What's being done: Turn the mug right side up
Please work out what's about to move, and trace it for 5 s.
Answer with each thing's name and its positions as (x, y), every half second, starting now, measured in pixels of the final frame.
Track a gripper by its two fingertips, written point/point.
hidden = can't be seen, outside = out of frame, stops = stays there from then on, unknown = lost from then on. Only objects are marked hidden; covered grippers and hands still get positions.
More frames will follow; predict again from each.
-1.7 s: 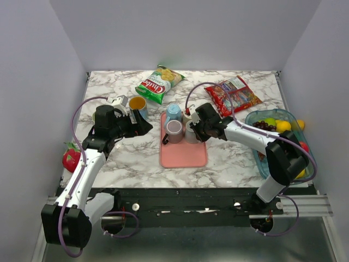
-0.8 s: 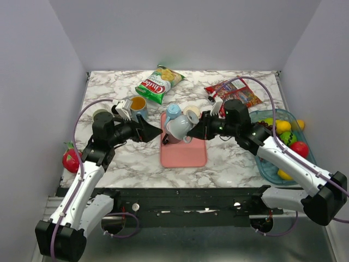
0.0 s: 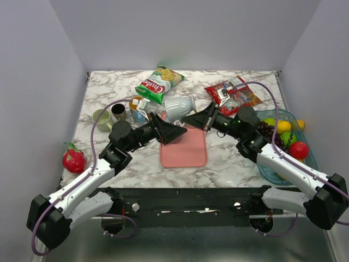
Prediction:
pale grey footed mug: (180, 109) (182, 106) (184, 107) (185, 108) (156, 111) (140, 123) hidden hidden (149, 129) stops
robot's left gripper: (180, 126)/(186, 128) (180, 120)/(183, 120) (181, 121)/(184, 121) (182, 120)/(182, 120) (159, 122)/(159, 122) (137, 137)/(137, 136) (147, 141)/(147, 141) (148, 139)/(152, 139) (142, 135)/(158, 134) (130, 125)/(149, 123) (129, 128)/(148, 126)
robot's right gripper: (183, 119)/(183, 119) (183, 117)/(184, 117) (185, 121)/(185, 121) (185, 121)/(186, 122) (187, 131)/(193, 132) (191, 133)/(201, 133) (192, 136)/(204, 136) (194, 136)/(207, 137) (193, 133)/(206, 137) (169, 121)/(185, 128) (167, 128)/(182, 135)

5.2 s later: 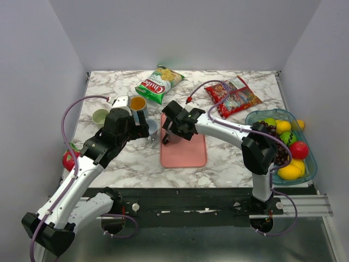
mauve mug with black handle: (173, 132) (173, 132) (174, 132) (175, 132) (176, 132) (176, 133) (173, 128) (169, 123) (166, 104) (165, 98) (165, 97)
robot's left gripper: (129, 127)/(148, 126) (129, 130)/(147, 129) (130, 131)/(148, 130) (130, 132)/(148, 131) (130, 132)/(148, 131) (130, 132)/(148, 131) (132, 132)/(149, 132) (144, 136)/(158, 139) (157, 126)/(161, 133) (164, 115)/(163, 122) (166, 114)/(165, 117)
robot's right gripper: (167, 128)/(183, 136) (163, 132)/(178, 138) (172, 139)/(182, 143) (178, 141)/(186, 142) (178, 138)/(181, 138) (178, 139)/(180, 139) (178, 148)/(180, 149) (173, 131)/(175, 132) (173, 112)/(174, 112) stops

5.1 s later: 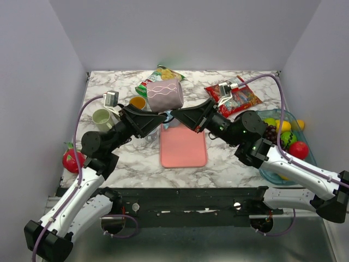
mauve mug with black handle: (165, 97) (169, 98) (153, 109) (128, 124) hidden hidden hidden hidden hidden (132, 134) (132, 134)
robot's left gripper: (166, 113)/(165, 115) (166, 112)/(166, 112) (152, 108)/(154, 108) (124, 132)/(127, 131) (122, 144)/(124, 143) (129, 144)/(131, 144) (131, 143)/(134, 142) (127, 143)/(138, 139) (118, 138)/(135, 129) (123, 125)/(141, 120) (136, 124)/(154, 123)
robot's right gripper: (171, 112)/(171, 112) (170, 117)/(171, 116) (174, 129)/(183, 125) (189, 132)/(204, 132) (192, 134)/(207, 133) (192, 135)/(208, 134) (192, 133)/(208, 133) (195, 133)/(211, 135) (195, 129)/(213, 124) (194, 128)/(205, 119) (194, 128)/(205, 120)

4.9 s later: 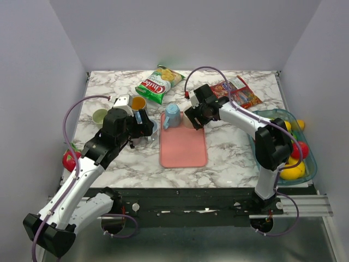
cream mug with black handle: (191, 117) (191, 117) (191, 117) (191, 115) (196, 109) (202, 99) (198, 101) (197, 102) (198, 101) (198, 100) (194, 100)
robot's left gripper: (135, 124)/(153, 123) (137, 124)/(154, 124) (137, 125)/(155, 125) (137, 126)/(155, 125) (143, 126)/(160, 126) (168, 124)/(177, 133) (187, 119)/(192, 132) (195, 116)/(199, 123) (197, 117)/(198, 118) (199, 114)/(200, 116) (192, 115)/(194, 116)
robot's right gripper: (194, 127)/(205, 119) (194, 127)/(202, 121) (194, 127)/(200, 122) (197, 123)/(197, 123) (204, 118)/(205, 118) (208, 109)/(208, 108) (201, 114)/(201, 114) (199, 119)/(199, 119) (199, 118)/(199, 117) (199, 117)/(199, 116) (195, 121)/(199, 117)

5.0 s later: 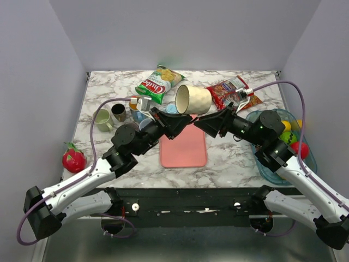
cream mug with black handle: (194, 100) (148, 110) (102, 121) (105, 135) (108, 140) (109, 140) hidden hidden hidden hidden hidden
robot's left gripper: (190, 115)/(191, 116) (149, 123)/(151, 122) (109, 133)/(111, 132) (112, 146)/(114, 144) (116, 149)/(118, 148) (112, 153)/(122, 144) (107, 144)/(121, 131) (117, 132)/(134, 125) (125, 129)/(142, 124) stops
robot's right gripper: (195, 122)/(199, 118) (196, 123)/(206, 122) (196, 126)/(208, 126) (197, 129)/(209, 127) (196, 129)/(208, 128) (194, 130)/(208, 129) (182, 121)/(198, 121) (170, 111)/(187, 116) (167, 117)/(183, 123) (167, 115)/(181, 121) (169, 118)/(173, 119)

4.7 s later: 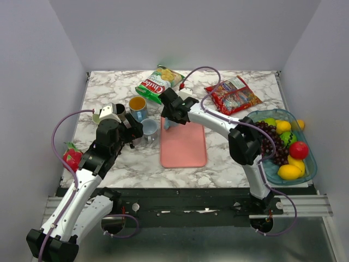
light blue faceted mug: (172, 115) (172, 114) (172, 113) (172, 112) (173, 112) (177, 111) (178, 99) (175, 86) (176, 86) (178, 87) (179, 89)
robot's left gripper: (125, 130)/(141, 124) (125, 130)/(141, 124) (125, 129)/(142, 124) (127, 131)/(143, 126) (127, 131)/(144, 127) (129, 132)/(145, 127) (148, 126)/(160, 127) (161, 111)/(162, 117) (173, 106)/(170, 112) (180, 107)/(177, 111) (182, 109)/(175, 114)
robot's right gripper: (167, 115)/(179, 120) (168, 118)/(174, 120) (167, 117)/(172, 119) (169, 118)/(173, 118) (172, 119)/(173, 120) (178, 123)/(178, 123) (179, 106)/(179, 106) (175, 99)/(175, 99) (174, 100)/(174, 100) (174, 100)/(174, 100) (174, 102)/(174, 102)

